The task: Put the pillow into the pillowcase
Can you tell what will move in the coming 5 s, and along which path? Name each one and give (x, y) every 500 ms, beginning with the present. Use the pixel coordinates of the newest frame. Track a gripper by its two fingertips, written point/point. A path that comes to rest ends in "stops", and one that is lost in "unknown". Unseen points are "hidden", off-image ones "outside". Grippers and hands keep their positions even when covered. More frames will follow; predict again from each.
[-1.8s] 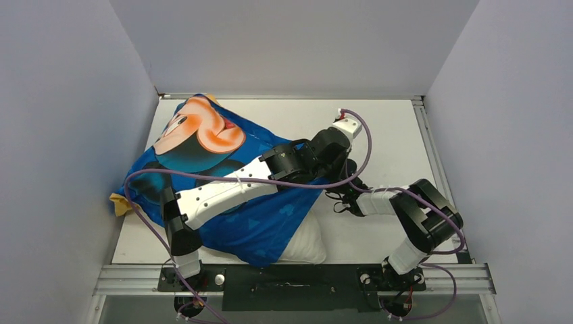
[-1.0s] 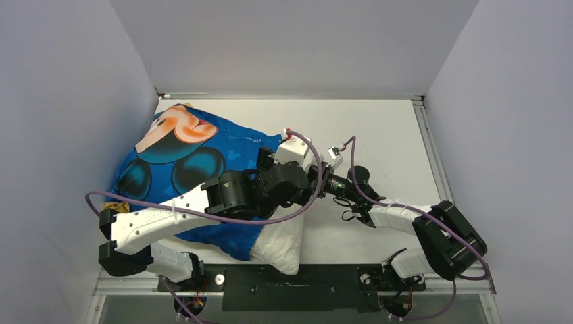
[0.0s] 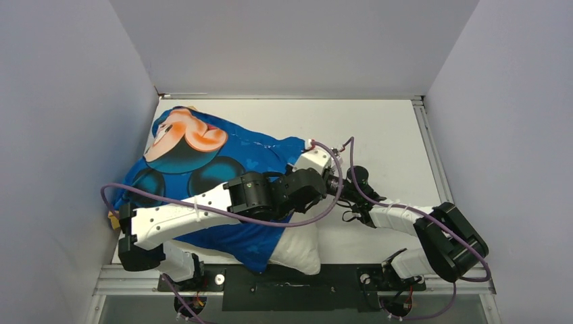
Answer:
white pillow: (233, 190) (232, 195) (231, 200) (231, 204) (232, 204) (234, 204) (236, 204) (235, 206) stops
blue and yellow Mickey pillowcase: (209, 186) (208, 192) (207, 198) (206, 203) (207, 204) (210, 205) (214, 204) (209, 206) stops
robot's left gripper: (303, 192)/(305, 193) (308, 208)/(319, 215) (306, 210)/(330, 224) (296, 195)/(324, 207) (289, 202)/(291, 203) (306, 206)/(308, 207) (314, 203)/(316, 204) (327, 208)/(330, 210) (323, 214)/(338, 224) (288, 200)/(316, 212) (288, 207)/(292, 209)
robot's right gripper: (291, 186)/(292, 187) (291, 183)/(292, 184) (293, 186)/(293, 187) (293, 186)/(294, 187) (293, 187)/(294, 189) (293, 191)/(294, 192) (296, 193)/(297, 194) (296, 193)/(297, 194) (296, 195)/(297, 196) stops

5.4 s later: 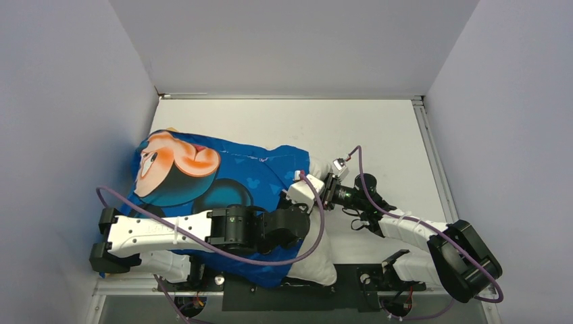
white pillow: (235, 207) (235, 207) (235, 207) (237, 204) (245, 188) (253, 154) (227, 135) (212, 142) (206, 145) (210, 142) (247, 154)
blue and yellow Mickey pillowcase: (212, 207) (210, 207) (209, 207) (209, 205) (207, 200) (212, 204) (200, 217) (198, 219) (197, 219) (218, 213) (301, 186)
robot's left gripper: (307, 211)/(309, 212) (302, 215)/(317, 225) (299, 218)/(319, 232) (297, 217)/(299, 219) (307, 167)/(309, 168) (341, 110)/(344, 111) (169, 124)/(171, 123) (168, 143)/(169, 142) (169, 145)/(170, 144) (173, 147)/(174, 146) (212, 159)/(214, 158)
robot's right gripper: (298, 198)/(299, 199) (299, 198)/(300, 199) (300, 198)/(301, 199) (304, 187)/(309, 193) (351, 147)/(375, 150) (377, 145)/(405, 153) (341, 158)/(365, 160) (268, 179)/(285, 179) (245, 170)/(263, 171) (259, 169)/(261, 169) (296, 118)/(298, 117)

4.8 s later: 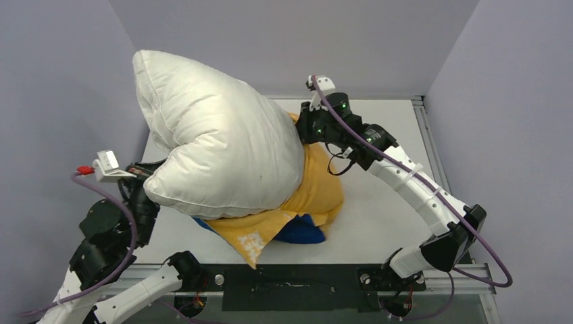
white pillow: (231, 147) (282, 170) (286, 158) (291, 164) (308, 175) (310, 175) (311, 175) (311, 175) (313, 177) stops
blue and yellow Mickey pillowcase: (282, 195) (343, 165) (319, 128) (343, 150) (364, 173) (366, 174) (366, 174) (367, 174) (370, 179) (372, 183) (372, 183)
robot's left gripper: (186, 151)/(187, 150) (246, 205)/(248, 204) (259, 209)/(261, 208) (252, 210)/(254, 210) (257, 207)/(259, 207) (259, 208)/(261, 207) (259, 208)/(261, 207) (255, 210)/(257, 209) (259, 209)/(262, 208) stops
robot's right gripper: (291, 129)/(294, 129) (285, 132)/(287, 131) (261, 146)/(262, 146) (266, 157)/(287, 153) (327, 176)/(357, 173) (346, 191)/(373, 190) (348, 184)/(351, 184) (325, 187)/(327, 186) (300, 201)/(317, 185) (313, 144)/(337, 138) (337, 139)/(341, 139)

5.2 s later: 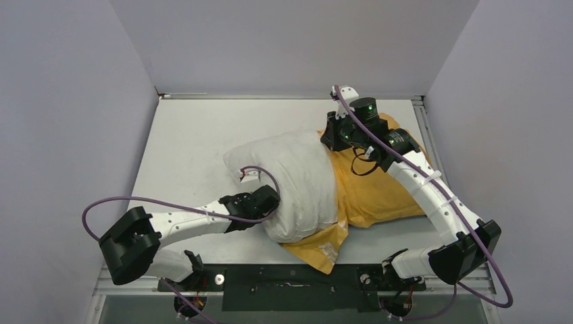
white pillow: (315, 181) (329, 165) (329, 170) (331, 171) (330, 171) (316, 165) (284, 156) (269, 156) stops
blue and yellow Mickey pillowcase: (372, 183) (388, 163) (388, 168) (390, 168) (387, 164) (354, 141) (291, 120) (274, 120) (279, 124) stops
robot's left gripper: (264, 212)/(266, 212) (284, 204)/(286, 204) (287, 210)/(289, 210) (289, 214)/(291, 214) (290, 213)/(292, 213) (282, 216)/(285, 216) (280, 219)/(282, 219) (279, 216)/(281, 215) (274, 217)/(276, 217) stops
robot's right gripper: (320, 140)/(322, 139) (254, 203)/(254, 201) (304, 120)/(332, 112) (318, 132)/(345, 124) (341, 120)/(344, 119) (296, 137)/(298, 137) (250, 176)/(251, 176) (261, 170)/(282, 152) (305, 142)/(330, 137) (304, 126)/(326, 122) (302, 129)/(304, 128)

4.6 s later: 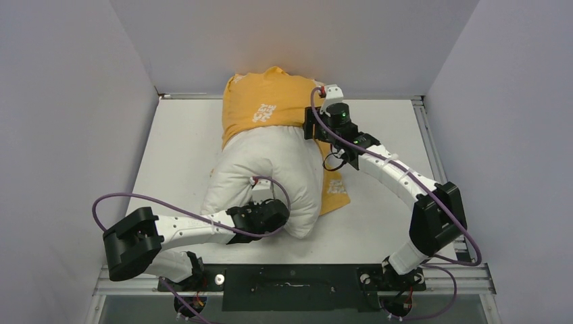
white pillow: (269, 157) (268, 157) (271, 161) (280, 165) (279, 164) (283, 161) (282, 161) (304, 176) (336, 196) stops
blue and yellow Mickey pillowcase: (279, 124) (280, 124) (289, 127) (308, 132) (308, 132) (310, 128) (311, 127) (340, 160) (381, 206) stops
robot's right gripper: (304, 126)/(322, 123) (302, 131)/(303, 130) (297, 156)/(298, 155) (270, 218)/(270, 216) (304, 183)/(330, 174) (326, 156)/(340, 155) (316, 153)/(318, 152) (287, 197)/(288, 196) (285, 228)/(292, 216) (301, 160)/(327, 151) (326, 155)/(333, 154)

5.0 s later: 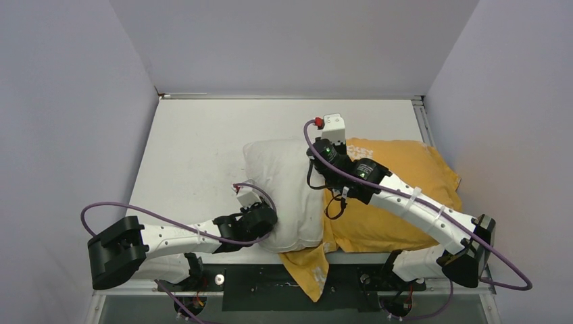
white pillow: (336, 196) (339, 192) (341, 188) (343, 185) (338, 184) (332, 183) (327, 182) (325, 180) (322, 179) stops
blue and yellow Mickey pillowcase: (383, 203) (388, 198) (392, 192) (395, 187) (392, 183) (388, 180) (384, 176) (380, 172) (376, 169) stops
robot's left gripper: (274, 212)/(276, 211) (274, 215)/(276, 215) (286, 213)/(288, 212) (287, 212)/(289, 212) (287, 212)/(289, 212) (286, 212)/(289, 212) (281, 216)/(284, 215) (277, 220)/(279, 219) (279, 216)/(281, 216) stops
robot's right gripper: (327, 155)/(332, 154) (307, 163)/(310, 163) (244, 220)/(245, 219) (272, 194)/(288, 183) (332, 158)/(364, 156) (347, 158)/(349, 158) (308, 162)/(309, 162) (264, 193)/(265, 192) (300, 180)/(325, 171) (337, 188)/(356, 185) (328, 190)/(331, 189)

